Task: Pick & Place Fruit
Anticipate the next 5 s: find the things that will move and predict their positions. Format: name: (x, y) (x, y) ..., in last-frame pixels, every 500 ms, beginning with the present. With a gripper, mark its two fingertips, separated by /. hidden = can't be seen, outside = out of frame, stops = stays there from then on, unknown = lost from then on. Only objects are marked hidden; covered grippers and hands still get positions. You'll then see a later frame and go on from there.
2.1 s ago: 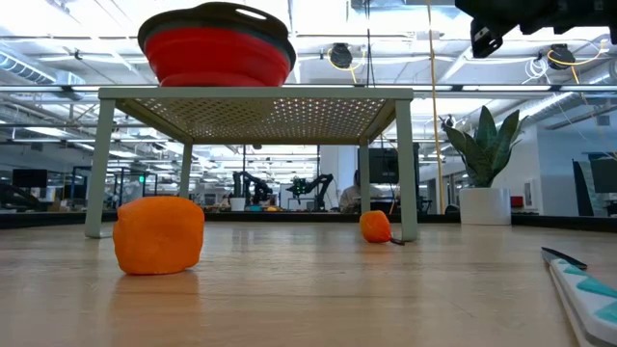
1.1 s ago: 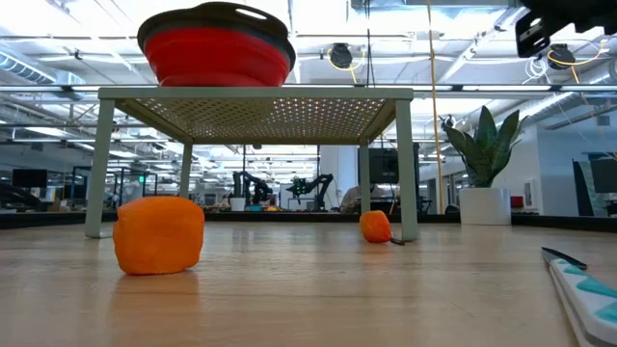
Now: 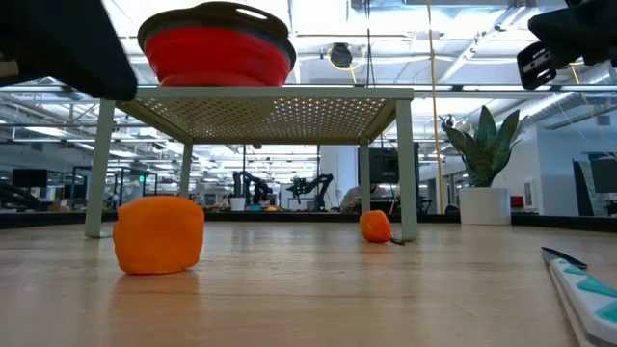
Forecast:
orange toy fruit: (159, 235) (159, 235) (159, 235) (159, 235) (159, 235) (155, 235) (146, 233) (136, 232) hidden hidden hidden
robot's left gripper: (129, 104)/(129, 104) (168, 118)/(176, 99) (171, 166)/(207, 99) (154, 188)/(173, 153) (170, 196)/(193, 176) (164, 238)/(187, 227) (170, 272)/(199, 269) (159, 279)/(172, 282) (171, 23)/outside outside outside
robot's right gripper: (538, 15)/(537, 15) (545, 10)/(544, 11) (553, 5)/(552, 6) (553, 5)/(552, 6) (553, 5)/(552, 6) (553, 5)/(552, 6) (553, 5)/(552, 5) (552, 3)/(552, 4) (552, 3)/(551, 3) outside outside

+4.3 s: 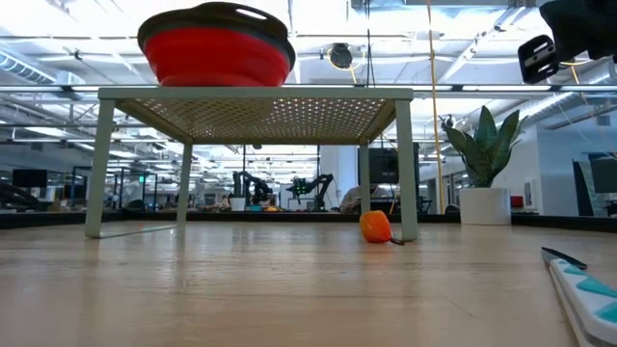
robot's left gripper: outside outside outside outside outside outside outside outside outside outside (209, 51)/(217, 44)

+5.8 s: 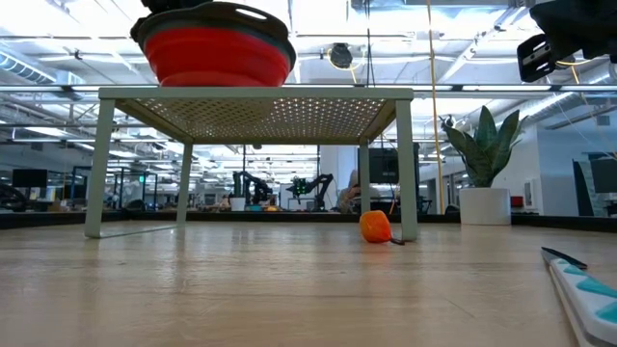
robot's left gripper: (204, 66)/(215, 56) (197, 55)/(211, 39) (182, 2)/outside outside outside outside outside outside outside outside outside
robot's right gripper: (540, 2)/(539, 3) outside outside outside outside outside outside outside outside outside outside

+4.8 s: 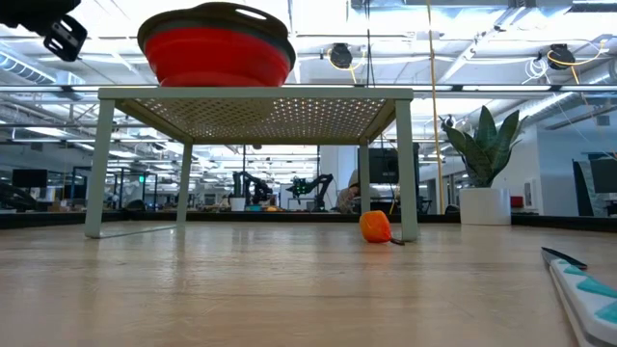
robot's left gripper: outside (68, 4)/(68, 4) (62, 1)/outside (60, 0)/outside (53, 8)/(52, 7) (50, 13)/(47, 12) (50, 7)/(47, 5) stops
robot's right gripper: outside outside outside outside outside outside outside outside outside outside outside/(493, 12)

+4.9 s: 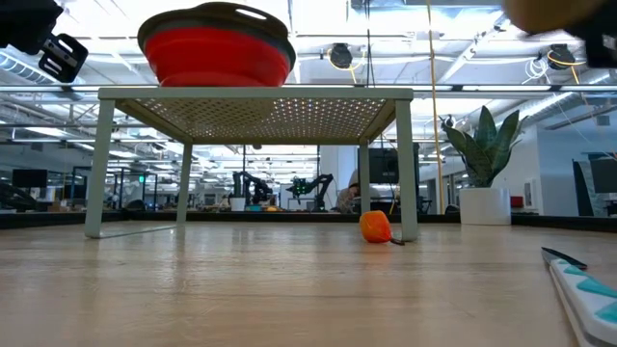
brown kiwi: (548, 5) hidden hidden hidden hidden hidden (272, 2) (263, 8) (259, 13) (259, 16) hidden
robot's left gripper: (51, 7)/(47, 3) (56, 14)/(52, 11) (79, 28)/(75, 26) (87, 43)/(84, 41) (86, 49)/(83, 47) (86, 50)/(83, 48) (86, 54)/(83, 52) stops
robot's right gripper: outside/(533, 30) outside outside outside outside outside outside (242, 8)/(251, 21) (244, 22)/(253, 37) (243, 20)/(252, 36) (243, 22)/(254, 42)

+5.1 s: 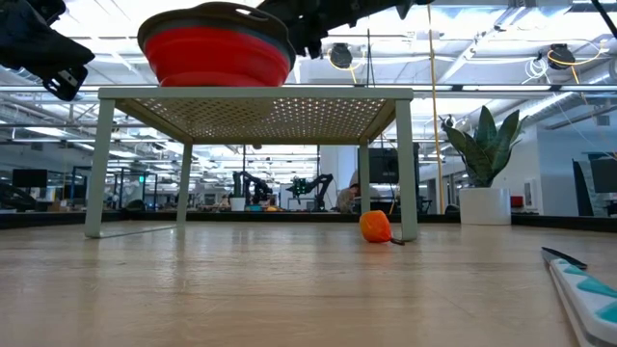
robot's left gripper: (90, 55)/(87, 53) (90, 55)/(87, 53) (89, 55)/(86, 52) (89, 55)/(86, 52) (88, 54)/(86, 52) (86, 45)/(83, 43) (76, 3)/(75, 3) (71, 1)/(70, 0) (75, 7)/(74, 6) (55, 3)/(55, 2) (55, 3)/(53, 1)
robot's right gripper: (243, 21)/(255, 41) outside/(260, 6) outside outside outside outside outside (423, 40)/(423, 40) (384, 63)/(384, 63) (356, 82)/(356, 82) (383, 86)/(383, 86)

